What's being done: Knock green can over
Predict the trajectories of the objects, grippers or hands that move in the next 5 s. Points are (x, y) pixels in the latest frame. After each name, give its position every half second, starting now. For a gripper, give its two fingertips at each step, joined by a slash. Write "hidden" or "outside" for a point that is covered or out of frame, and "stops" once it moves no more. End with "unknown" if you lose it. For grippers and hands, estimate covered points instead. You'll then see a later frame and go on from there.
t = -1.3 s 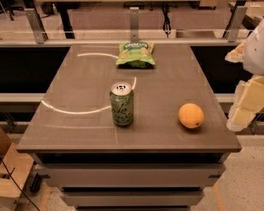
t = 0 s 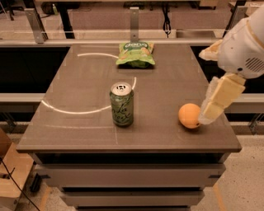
green soda can: (122, 104) (122, 104) (122, 104) (122, 104) (122, 104) (122, 105) (124, 103) (128, 94) (132, 87) (133, 93) (134, 99)
robot gripper: (203, 121)/(200, 55) (169, 124)/(162, 60) (144, 125)/(135, 64) (129, 123)/(120, 67) (124, 122)/(115, 70) (117, 121)/(111, 84) (115, 117)/(110, 89) (118, 103)/(114, 80) (121, 98)/(118, 74) (124, 107)/(123, 84) (127, 115)/(129, 94)

